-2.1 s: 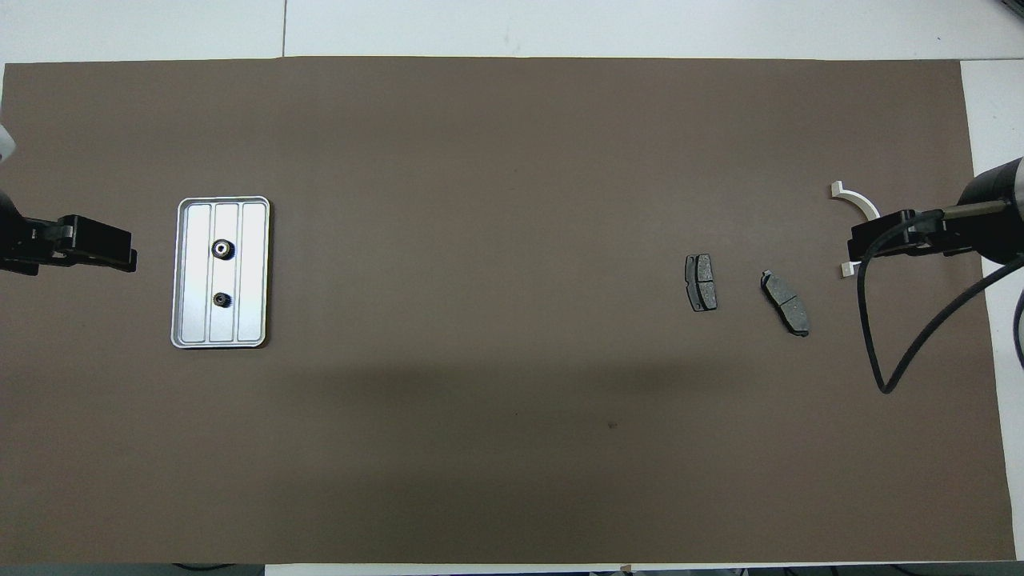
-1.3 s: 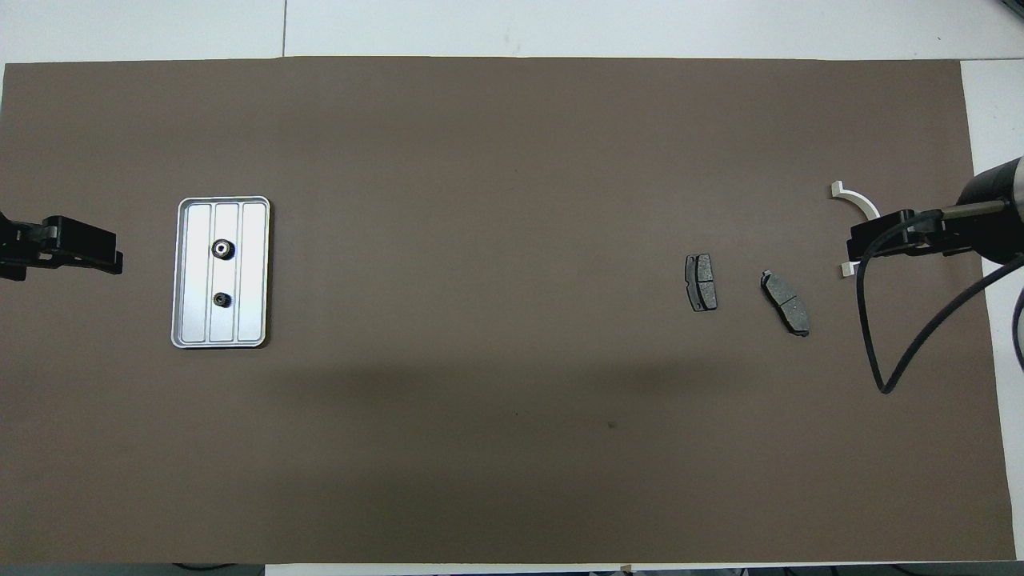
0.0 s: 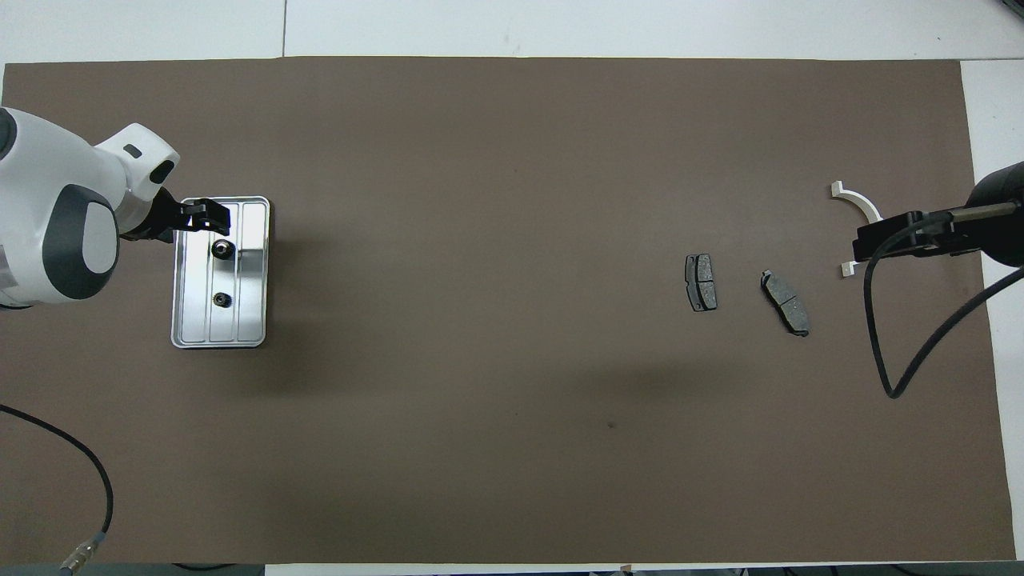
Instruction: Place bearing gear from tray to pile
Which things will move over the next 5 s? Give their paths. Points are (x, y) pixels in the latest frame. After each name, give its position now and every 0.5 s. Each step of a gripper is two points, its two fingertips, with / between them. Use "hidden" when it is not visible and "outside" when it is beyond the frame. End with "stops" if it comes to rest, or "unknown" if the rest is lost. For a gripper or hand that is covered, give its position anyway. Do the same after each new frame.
larger black bearing gear: (222, 248) (222, 248) hidden hidden hidden hidden hidden (485, 267) (485, 267) hidden hidden
robot's left gripper: (221, 227)/(168, 234) (232, 247)/(192, 253) (232, 251)/(205, 256) (247, 234)/(226, 241) (430, 237)/(411, 248) (488, 260)/(471, 271) (498, 261)/(471, 279) (364, 250)/(305, 270) (231, 276)/(182, 281) (231, 287)/(195, 291) (231, 295)/(201, 298)
robot's right gripper: (951, 244)/(861, 250) (951, 244)/(861, 252) (949, 244)/(859, 252) (946, 249)/(856, 257) (946, 252)/(856, 260) (925, 258)/(837, 268) (829, 273)/(748, 277) (755, 285)/(680, 278) (613, 293)/(550, 274) (533, 279)/(483, 261) (515, 257)/(468, 238)

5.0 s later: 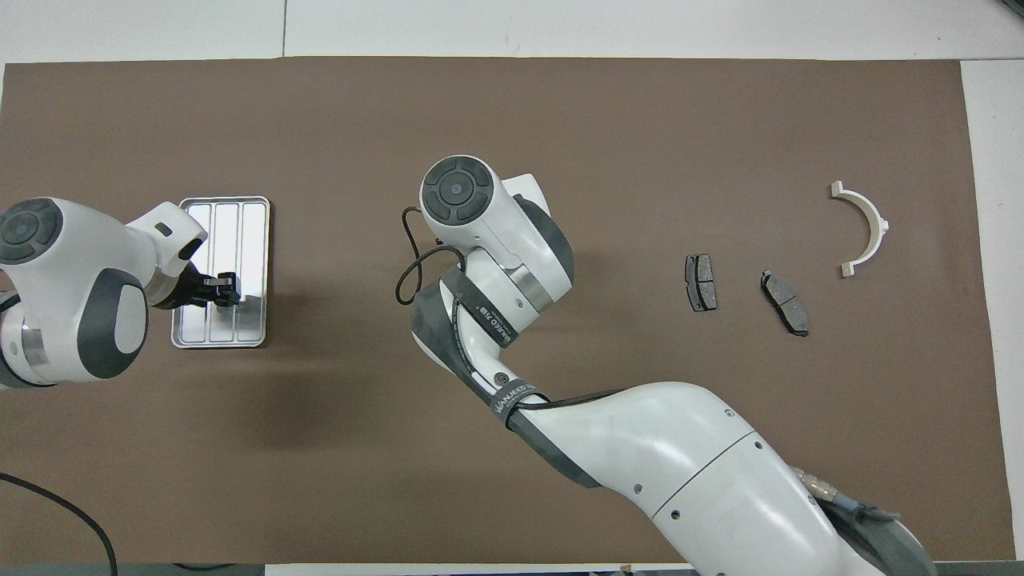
smaller black bearing gear: (222, 299) (222, 299) (222, 299) (222, 299) hidden hidden hidden hidden hidden hidden (480, 269)
robot's left gripper: (231, 295)/(201, 298) (231, 297)/(206, 300) (231, 298)/(207, 301) (233, 301)/(210, 303) (224, 297)/(210, 299) (194, 275)/(178, 278) (218, 269)/(202, 274) (354, 258)/(339, 265) (503, 264)/(491, 271) (491, 263)/(479, 270) (490, 259)/(461, 276)
robot's right gripper: (515, 256)/(469, 238) (516, 266)/(466, 248) (517, 269)/(471, 253) (504, 271)/(467, 257) (499, 268)/(468, 257) (489, 264)/(470, 257) (506, 262)/(487, 256) (688, 177)/(663, 178) (781, 152)/(758, 156) (758, 169)/(739, 172) (758, 170)/(727, 176)

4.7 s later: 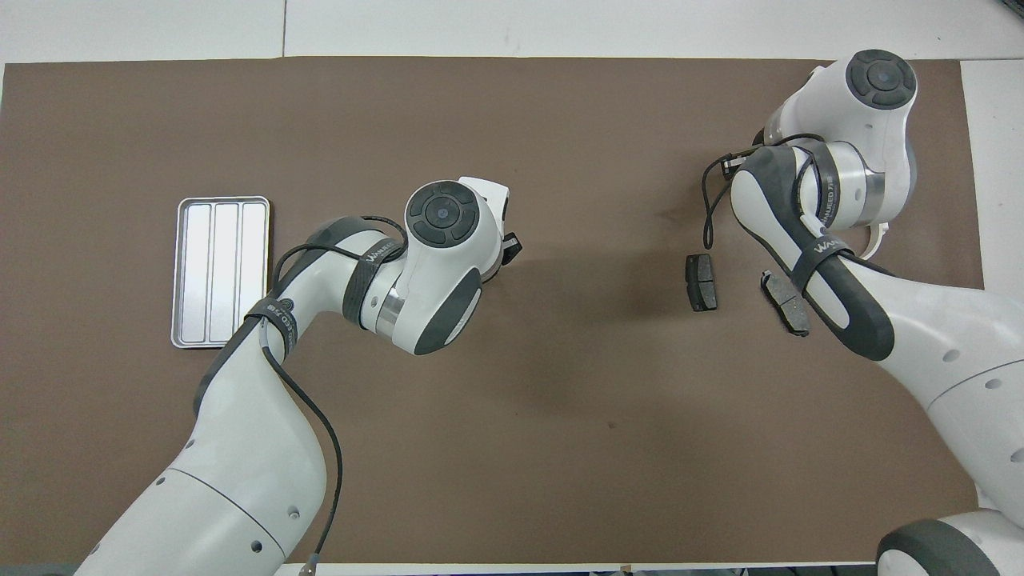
robot's left gripper: (489, 267)/(477, 274) (477, 249)/(432, 277) (249, 231)/(181, 257) (170, 259)/(95, 283) (167, 254)/(90, 276) (142, 262)/(61, 279) stops
robot's right gripper: (754, 171)/(734, 175) (764, 171)/(715, 181) (645, 212)/(581, 204) (518, 276)/(463, 258) (508, 276)/(456, 258) (506, 277)/(455, 260) (506, 280)/(460, 265) (488, 272)/(474, 268) (526, 255)/(513, 252) (684, 169)/(669, 170) (701, 179)/(687, 181)

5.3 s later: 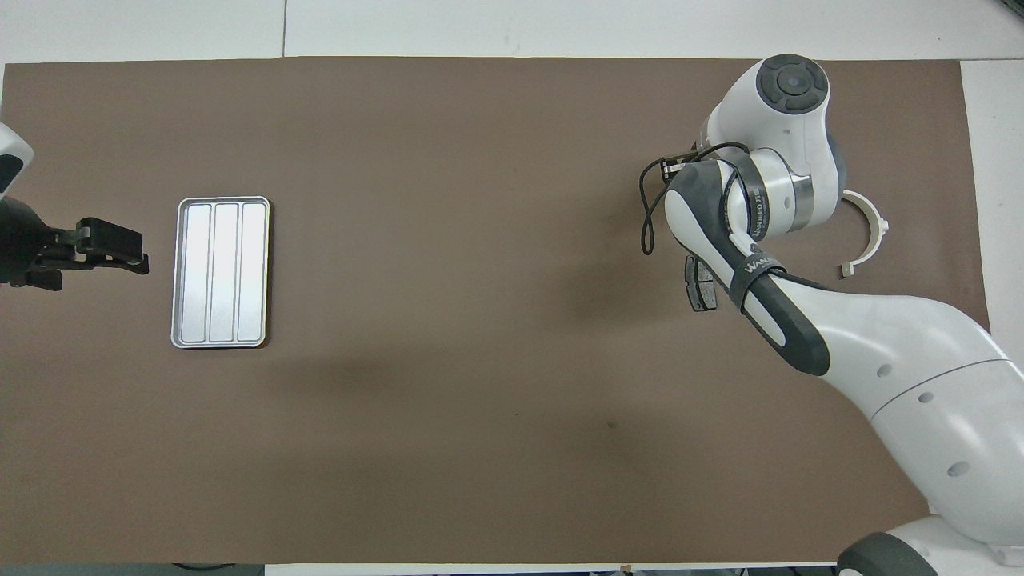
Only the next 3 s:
robot's right gripper: (703, 179)/(680, 183) (726, 170)/(672, 178) (748, 157)/(691, 165) (854, 176)/(778, 182) (950, 262)/(858, 268) (946, 274)/(856, 280) (946, 252)/(855, 257)

